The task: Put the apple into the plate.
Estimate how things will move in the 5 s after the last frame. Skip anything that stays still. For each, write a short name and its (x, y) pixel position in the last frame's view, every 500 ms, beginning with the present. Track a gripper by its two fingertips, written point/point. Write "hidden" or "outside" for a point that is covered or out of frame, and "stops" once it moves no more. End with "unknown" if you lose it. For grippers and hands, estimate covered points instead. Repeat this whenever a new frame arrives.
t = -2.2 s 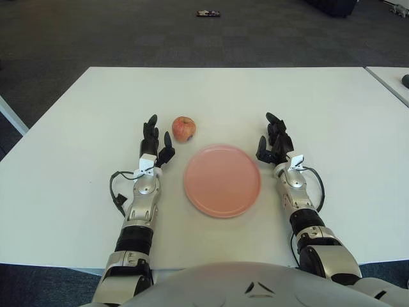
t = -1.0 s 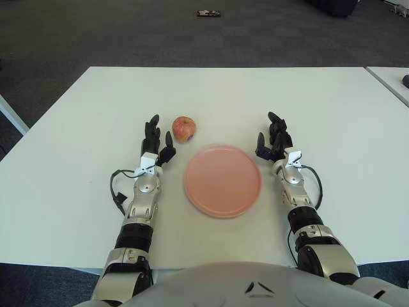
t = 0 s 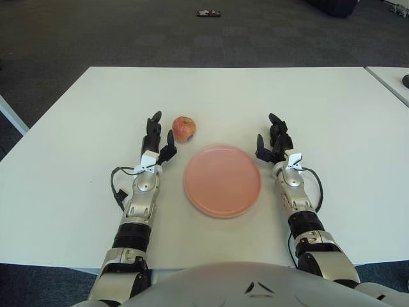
left gripper: (171, 130)/(160, 111) (171, 123)/(148, 95) (177, 111)/(145, 67) (184, 113)/(163, 65) (190, 122)/(183, 78) (189, 133)/(190, 96) (186, 141)/(192, 105) (184, 142)/(191, 106) (184, 144)/(192, 106) (186, 144)/(193, 106) (188, 145)/(194, 105)

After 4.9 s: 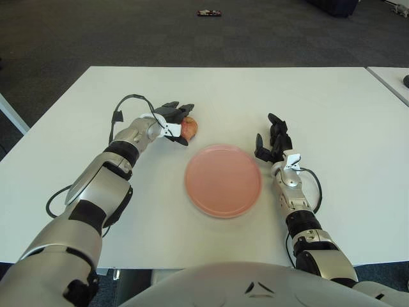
red apple: (186, 129) (187, 129) (188, 129) (188, 127) (192, 123) (193, 122) (193, 123) (200, 111) (208, 97) (218, 116) (229, 147)
left gripper: (188, 145)/(194, 105) (189, 145)/(196, 104) (192, 144)/(197, 105) (192, 141)/(194, 111) (195, 139)/(199, 109) (197, 138)/(201, 109) (197, 139)/(200, 109) (203, 130)/(208, 96) (210, 119)/(219, 79) (217, 140)/(233, 97) (223, 169)/(247, 133)

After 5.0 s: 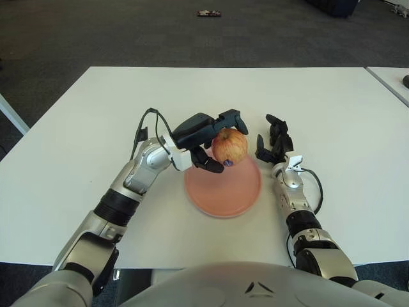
red apple: (229, 147) (228, 156) (225, 161) (224, 163) (224, 166) (225, 166) (228, 165) stops
left gripper: (223, 169)/(247, 133) (220, 177)/(245, 145) (218, 180)/(242, 151) (216, 180)/(240, 152) (216, 183)/(241, 157) (217, 183)/(242, 156) (220, 181)/(244, 147) (220, 179)/(249, 137) (218, 166)/(241, 116) (196, 142)/(208, 98) (162, 117)/(160, 87)

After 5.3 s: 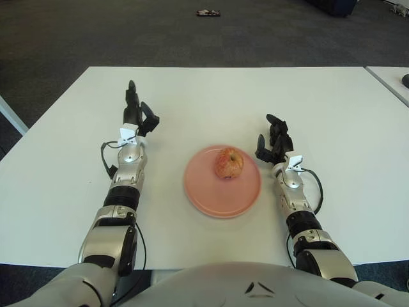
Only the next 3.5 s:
left gripper: (142, 102)/(132, 81) (144, 113)/(133, 94) (145, 124)/(135, 107) (150, 129)/(143, 112) (157, 131)/(151, 112) (160, 132)/(154, 112) stops
right gripper: (261, 135)/(267, 114) (261, 136)/(267, 115) (260, 136)/(267, 116) (260, 136)/(267, 116) (260, 136)/(267, 116) (259, 137)/(266, 116) (257, 139)/(264, 115) (255, 140)/(262, 114)

